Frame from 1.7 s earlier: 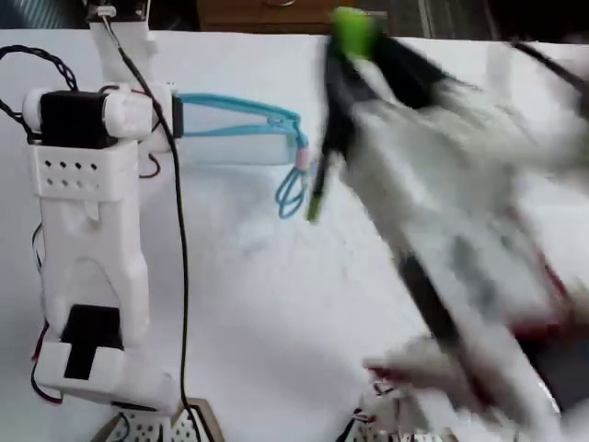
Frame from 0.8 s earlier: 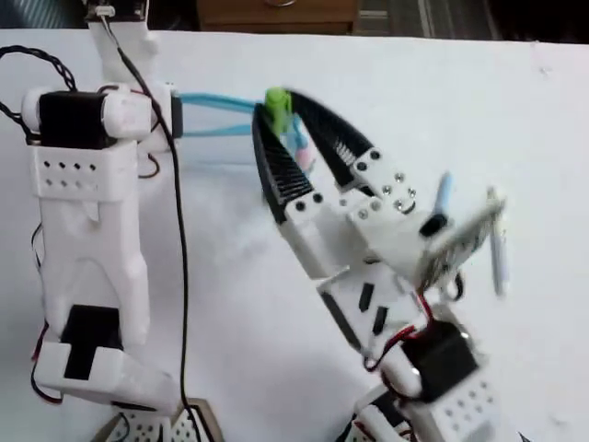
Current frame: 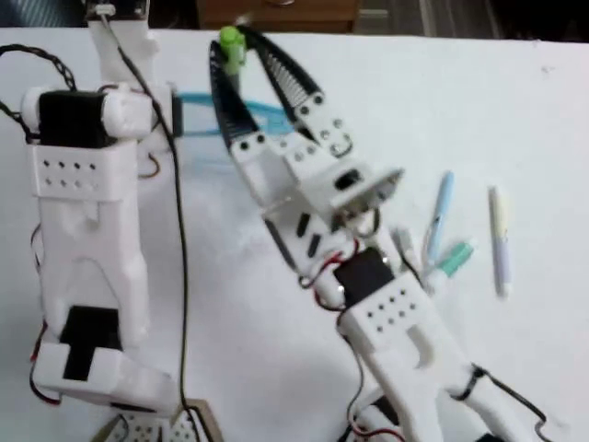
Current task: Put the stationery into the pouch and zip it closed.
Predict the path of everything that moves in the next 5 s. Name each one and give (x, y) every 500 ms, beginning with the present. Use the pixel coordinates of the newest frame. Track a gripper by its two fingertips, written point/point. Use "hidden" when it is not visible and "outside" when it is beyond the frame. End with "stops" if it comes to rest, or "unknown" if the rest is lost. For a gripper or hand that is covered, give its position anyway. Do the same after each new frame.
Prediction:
green and black pen: (233, 76) (231, 112) hidden hidden hidden hidden hidden hidden hidden hidden hidden
light blue pen: (439, 219) (439, 219) hidden (439, 219) hidden hidden hidden hidden (451, 227) (460, 194) hidden
right gripper: (214, 41)/(239, 27) (203, 84)/(246, 54) (293, 63)/(359, 46) (412, 145)/(466, 145) (427, 186)/(472, 188) (428, 191)/(467, 195) (433, 194)/(461, 198) (445, 197)/(466, 201) (458, 200)/(473, 204) (466, 176)/(482, 180) (433, 249)/(450, 247)

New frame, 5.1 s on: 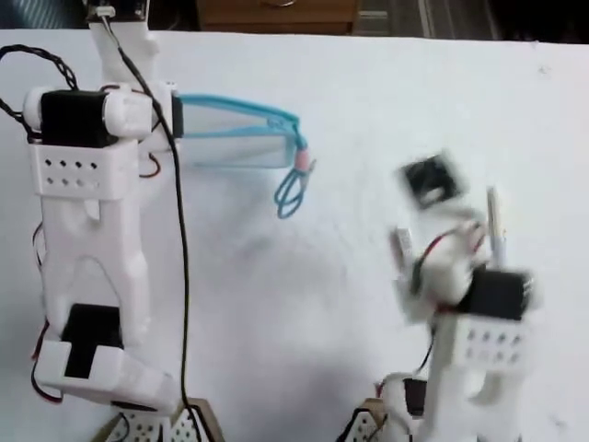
light blue pen: hidden (359, 146) (352, 99) (201, 120) (217, 93) hidden hidden hidden hidden hidden hidden
right gripper: (424, 269)/(442, 265) (376, 141)/(398, 141) (353, 84)/(385, 81) (177, 112)/(195, 95) (201, 84)/(217, 70) (206, 93)/(254, 60) (270, 66)/(325, 38) (432, 137)/(487, 135) (422, 237)/(473, 236) (394, 244)/(440, 235) (394, 249)/(430, 241)

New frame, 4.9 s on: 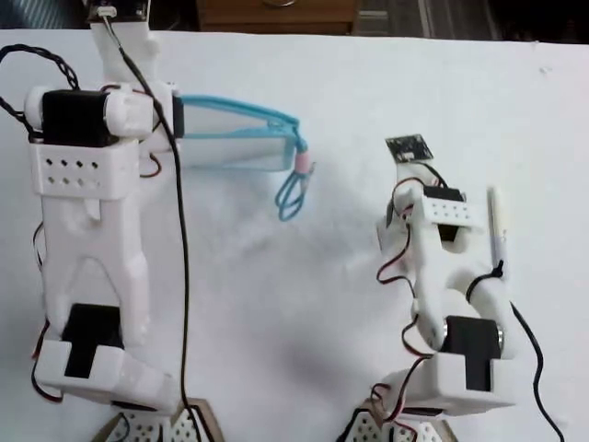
white and pink eraser: (407, 250) (410, 250) hidden (375, 119) (322, 108) (245, 106) (218, 106) (213, 93) (214, 94) (217, 98) (215, 102)
right gripper: (393, 249)/(432, 240) (399, 249)/(424, 243) (399, 209)/(423, 208) (355, 116)/(388, 121) (297, 107)/(339, 107) (227, 105)/(262, 98) (203, 105)/(230, 94) (198, 90)/(224, 77) (201, 93)/(233, 75) (205, 102)/(244, 77) (210, 112)/(245, 88)

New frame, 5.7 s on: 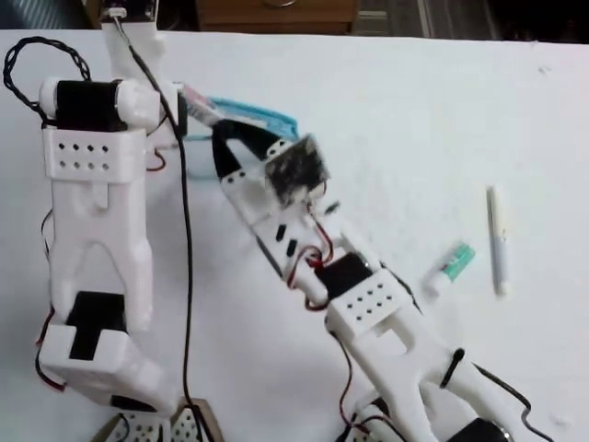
green and white glue stick: (449, 269) (449, 269) (449, 269) (449, 269) (449, 269) (449, 269) (449, 269) (449, 269) (447, 268) hidden (332, 258)
right gripper: (216, 127)/(225, 121) (237, 134)/(246, 129) (249, 122)/(259, 118) (346, 175)/(367, 180) (442, 229)/(474, 242) (454, 245)/(486, 262) (445, 252)/(475, 271) (450, 252)/(469, 271) (433, 222)/(449, 240) (371, 220)/(394, 223) (310, 254)/(339, 233)

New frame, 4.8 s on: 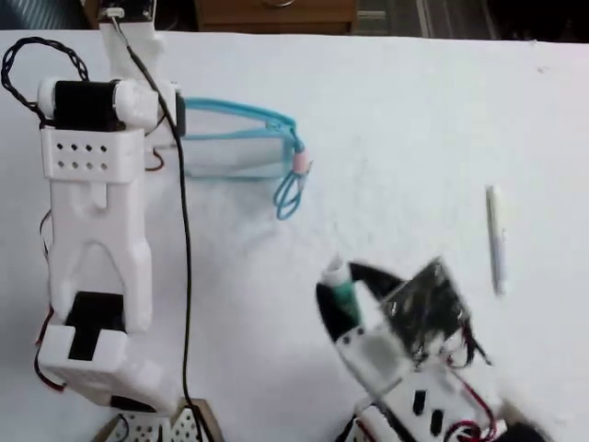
green and white glue stick: (342, 291) (317, 209) (266, 148) (224, 113) (221, 106) (227, 107) hidden hidden hidden hidden hidden
right gripper: (320, 285)/(350, 264) (294, 207)/(323, 187) (244, 147)/(272, 125) (203, 109)/(229, 89) (202, 101)/(226, 85) (205, 99)/(234, 75) (221, 87)/(274, 55) (427, 93)/(438, 89) (503, 196)/(523, 198) (484, 212)/(514, 210) (479, 217)/(511, 215)

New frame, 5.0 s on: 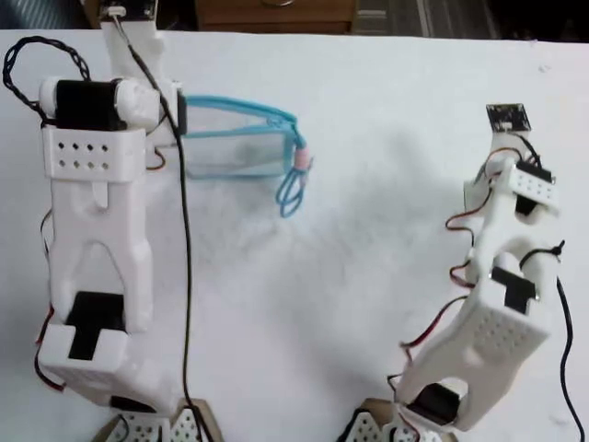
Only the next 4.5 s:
cream and lavender marker: hidden (509, 239) (510, 239) (515, 239) (458, 201) (357, 136) (257, 72) (358, 112) (359, 212) (314, 162)
right gripper: (479, 217)/(511, 215) (482, 221)/(517, 219) (498, 209)/(531, 209) (506, 210)/(532, 210) (452, 166)/(475, 165) (360, 85)/(387, 83) (269, 5)/(298, 0) (362, 57)/(402, 54) (342, 190)/(371, 180) (292, 146)/(318, 136)

